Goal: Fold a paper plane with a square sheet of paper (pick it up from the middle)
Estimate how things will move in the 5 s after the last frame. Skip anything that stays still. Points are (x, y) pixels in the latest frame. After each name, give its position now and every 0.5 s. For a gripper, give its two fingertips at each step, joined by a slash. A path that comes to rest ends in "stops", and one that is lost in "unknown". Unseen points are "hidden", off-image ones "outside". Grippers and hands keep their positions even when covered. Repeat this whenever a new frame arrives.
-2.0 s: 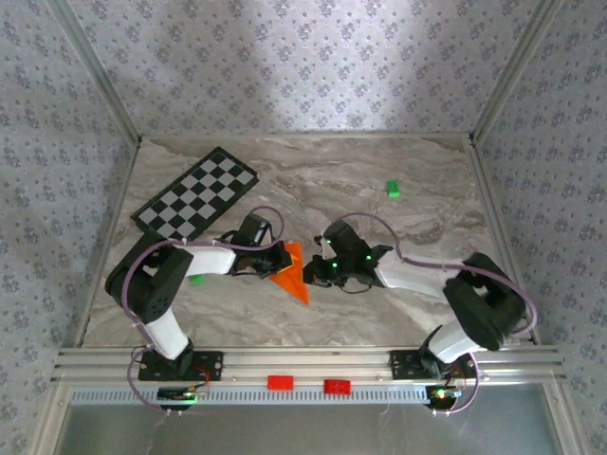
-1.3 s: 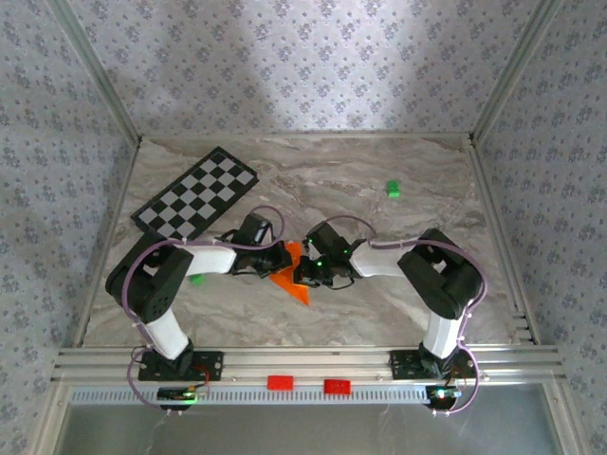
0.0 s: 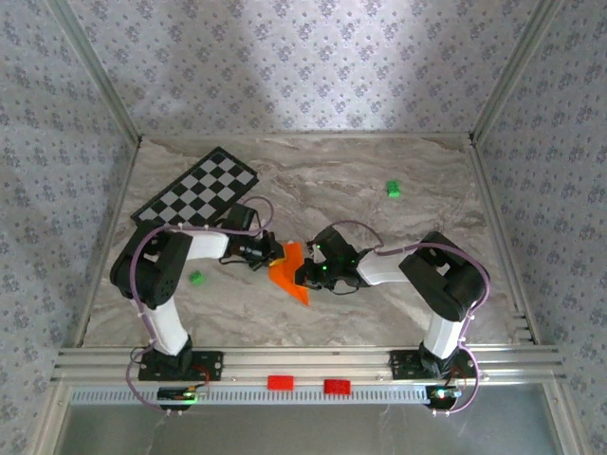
robot's left gripper: (284, 257)/(284, 257) (275, 247)/(275, 247) (266, 236)/(266, 236) (292, 269)/(292, 269) stops
robot's right gripper: (298, 285)/(298, 285) (298, 285)/(298, 285) (300, 289)/(300, 289) (300, 288)/(300, 288) (292, 279)/(293, 279) (299, 286)/(299, 286) (314, 296)/(315, 296) (302, 294)/(302, 294) (324, 308)/(325, 308) (303, 283)/(304, 283) (302, 290)/(302, 290)

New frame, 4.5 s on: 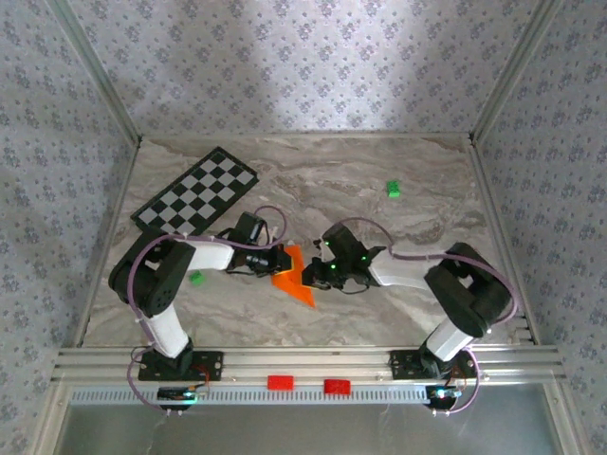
robot's left gripper: (292, 268)/(292, 268) (291, 267)/(291, 267) (296, 277)/(296, 277) (296, 280)/(296, 280) (292, 277)/(292, 277) (278, 258)/(278, 258) (286, 260)/(286, 260) (266, 239)/(266, 239) (282, 243)/(282, 243) (286, 259)/(286, 259) (286, 263)/(286, 263)
robot's right gripper: (302, 283)/(303, 283) (302, 290)/(302, 290) (300, 290)/(301, 290) (300, 290)/(300, 290) (300, 290)/(300, 290) (300, 290)/(300, 290) (300, 290)/(300, 290) (301, 291)/(301, 291) (307, 291)/(311, 292) (319, 300)/(328, 304) (316, 307)/(325, 311)

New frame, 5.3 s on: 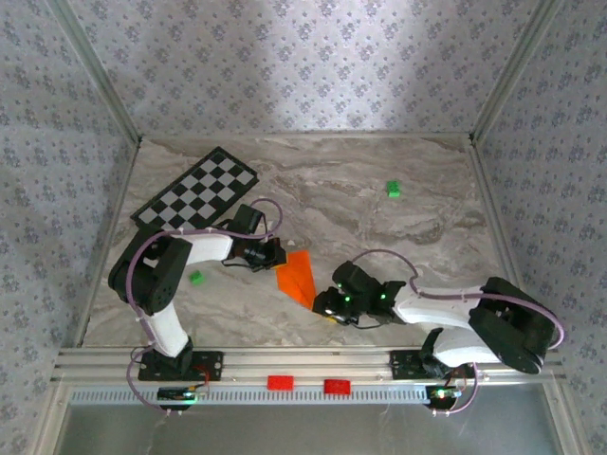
orange folded paper: (296, 278) (297, 278) (298, 279) (300, 282) (300, 282) (302, 268) (309, 253) (324, 246) (337, 240) (325, 242) (302, 263)
robot's left gripper: (286, 263)/(286, 262) (287, 263)/(287, 263) (289, 264)/(289, 264) (291, 266)/(292, 266) (292, 266)/(292, 266) (286, 247)/(291, 245) (256, 259)/(263, 256) (248, 272)/(257, 267) (238, 275)/(248, 270) (208, 279)/(221, 267) (213, 279)/(226, 265)
robot's right gripper: (315, 309)/(324, 314) (317, 311)/(325, 316) (315, 310)/(323, 315) (311, 304)/(318, 309) (312, 303)/(315, 304) (316, 306)/(316, 306) (326, 275)/(326, 275) (331, 283)/(331, 283) (349, 275)/(349, 275) (339, 264)/(339, 264) (298, 287)/(312, 282)

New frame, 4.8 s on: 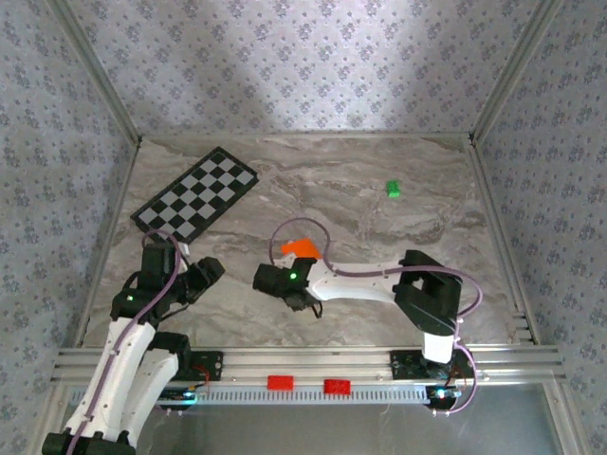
orange folded paper: (303, 259) (299, 270) (297, 273) (295, 277) (295, 278) (295, 278) (296, 279) (296, 281) (301, 277) (307, 274) (312, 271)
robot's left gripper: (207, 283)/(221, 270) (227, 279)/(238, 267) (241, 278)/(248, 271) (264, 266)/(265, 265) (281, 260)/(281, 260) (283, 265)/(283, 265) (285, 266)/(285, 266) (286, 268)/(286, 268) (288, 268)/(288, 268) (284, 259)/(289, 257) (291, 282)/(300, 285)
robot's right gripper: (304, 293)/(314, 286) (310, 277)/(313, 278) (297, 287)/(298, 287) (298, 274)/(303, 277) (317, 277)/(324, 281) (310, 282)/(318, 287) (303, 277)/(311, 282) (304, 266)/(311, 270) (306, 268)/(310, 270) (311, 267)/(311, 268) (325, 264)/(325, 264)

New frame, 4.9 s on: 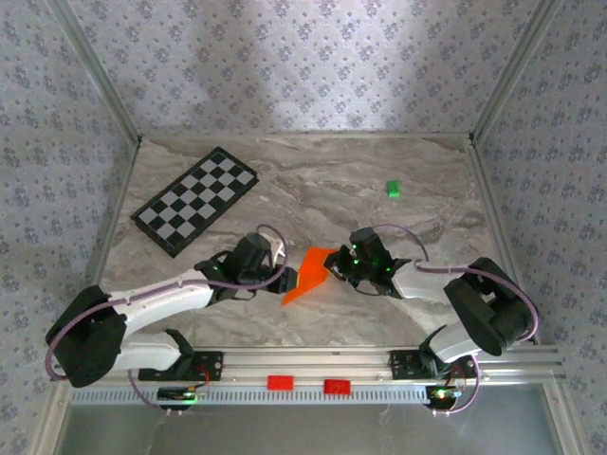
robot's left gripper: (289, 276)/(296, 277) (295, 288)/(307, 298) (295, 288)/(304, 297) (297, 291)/(301, 295) (296, 288)/(300, 293) (296, 288)/(298, 291) (297, 289)/(297, 289) (298, 289)/(298, 289) (303, 291)/(303, 291) (309, 296)/(309, 296) (313, 297)/(313, 297)
robot's right gripper: (325, 264)/(325, 264) (325, 264)/(325, 264) (325, 264)/(325, 264) (325, 264)/(325, 264) (325, 263)/(325, 263) (325, 263)/(325, 263) (325, 263)/(325, 264) (350, 251)/(358, 259) (365, 267)/(373, 276) (360, 269)/(368, 277) (353, 270)/(358, 274)

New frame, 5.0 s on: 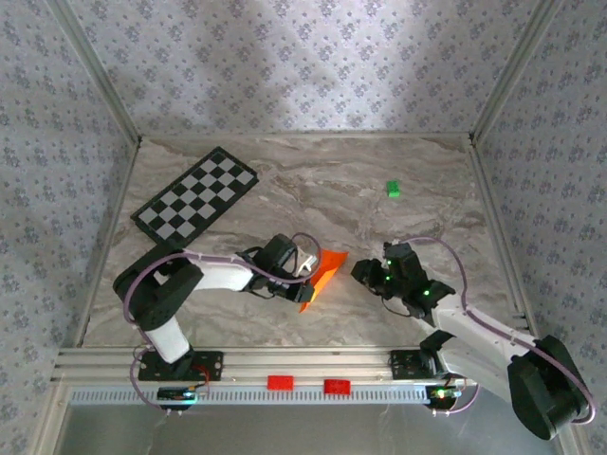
robot's left gripper: (313, 297)/(313, 297) (317, 294)/(317, 294) (317, 293)/(317, 293) (317, 292)/(317, 292) (316, 291)/(316, 291) (316, 290)/(316, 290) (315, 290)/(315, 290) (314, 293)/(314, 293) (302, 294)/(306, 293) (318, 278)/(319, 278) (321, 284)/(322, 284)
robot's right gripper: (352, 270)/(357, 274) (333, 278)/(335, 279) (324, 270)/(325, 271) (321, 267)/(322, 268) (320, 267)/(321, 268) (319, 268)/(320, 269) stops

